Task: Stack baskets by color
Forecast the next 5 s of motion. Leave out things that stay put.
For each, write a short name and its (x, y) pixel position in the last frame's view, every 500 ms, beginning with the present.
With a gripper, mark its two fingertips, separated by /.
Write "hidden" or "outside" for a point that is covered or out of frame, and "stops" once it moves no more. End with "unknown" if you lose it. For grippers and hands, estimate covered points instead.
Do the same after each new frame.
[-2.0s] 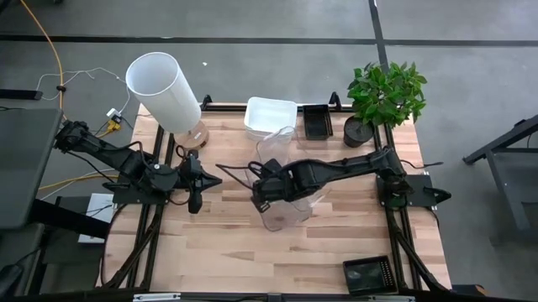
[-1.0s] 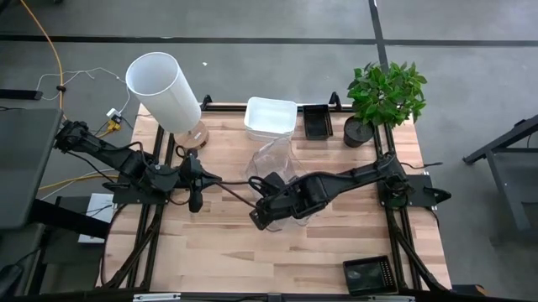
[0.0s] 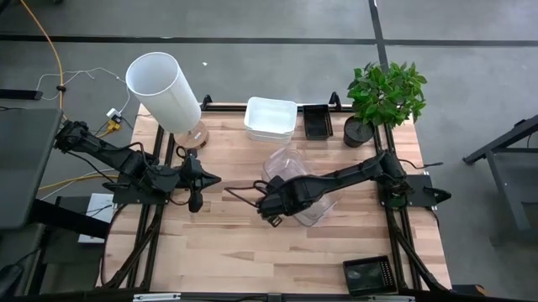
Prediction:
clear plastic basket: (299, 187) (299, 187) (299, 187) (297, 187) (287, 185) (266, 182) (259, 180) stops
clear plastic basket: (300, 189) (300, 189) (300, 189) (298, 188) (288, 186) (266, 184) (260, 183) stops
black plastic basket: (318, 122) (318, 122) (318, 122) (318, 122) (318, 122) (318, 122) (318, 122) (318, 122) (318, 122) (318, 124) (317, 135)
robot's left gripper: (221, 180)/(221, 180) (221, 180)/(221, 180) (221, 180)/(221, 180) (221, 180)/(221, 180) (220, 171)/(220, 171) stops
robot's right gripper: (284, 201)/(284, 201) (281, 205)/(287, 195) (311, 190)/(318, 178) (347, 187)/(353, 182) (320, 197)/(320, 197) (289, 181)/(289, 181) (300, 169)/(303, 165) (312, 153)/(316, 143) (316, 142)/(321, 133) (318, 141)/(319, 139) (312, 146)/(312, 146)

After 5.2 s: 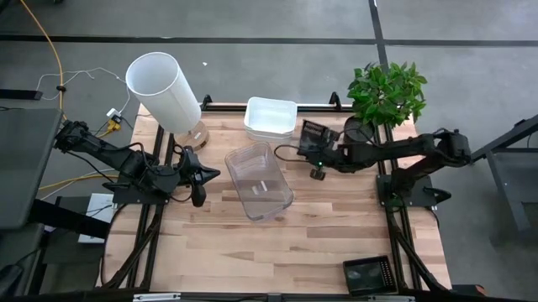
black plastic basket: (317, 139) (323, 180) (349, 234) (366, 264) (367, 274) (365, 274) (361, 271) stops
black plastic basket: (369, 275) (369, 275) (369, 275) (369, 275) hidden hidden hidden (360, 269) hidden hidden hidden
robot's right gripper: (312, 150)/(312, 150) (325, 187)/(325, 187) (353, 249)/(353, 249) (364, 285)/(364, 285) (370, 291)/(370, 291) (365, 277)/(365, 277) (348, 252)/(348, 252) (344, 255)/(344, 255) (350, 267)/(350, 267) (342, 264)/(346, 259) (343, 276)/(351, 261)

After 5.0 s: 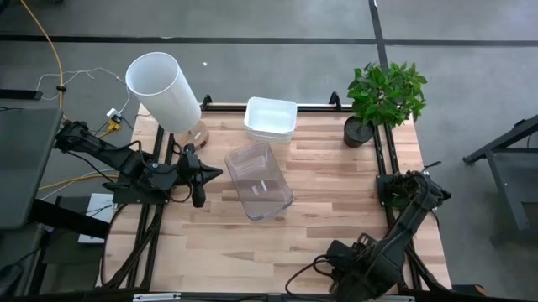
black plastic basket: (360, 269) (360, 268) (361, 268) (361, 266) (357, 261) (356, 254) (359, 248) (352, 248) stops
black plastic basket: hidden (361, 271) (362, 270) (363, 268) (360, 260) (357, 253) (355, 251) (351, 250) stops
robot's right gripper: (343, 276)/(351, 261) (334, 277)/(346, 267) (339, 274)/(351, 266) (348, 266)/(349, 265) (344, 264)/(344, 263) (363, 275)/(363, 275) (367, 262)/(367, 262) (357, 265)/(357, 265) (352, 264)/(351, 257) (362, 262)/(364, 247) (331, 219)/(334, 208)

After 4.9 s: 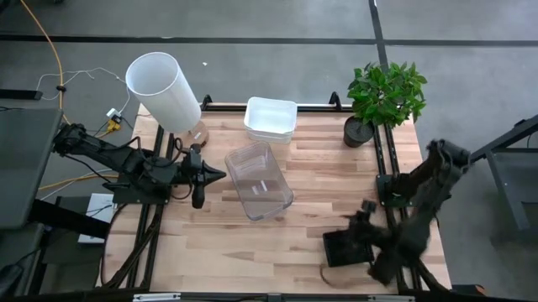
robot's left gripper: (226, 173)/(226, 173) (227, 175)/(227, 175) (233, 164)/(233, 164) (218, 169)/(218, 169) (214, 171)/(214, 171) stops
robot's right gripper: (337, 230)/(341, 219) (313, 191)/(313, 180) (313, 169)/(313, 168) (313, 168)/(313, 168) (314, 166)/(314, 166) (332, 167)/(332, 167) (345, 165)/(345, 165) (338, 173)/(338, 173) stops

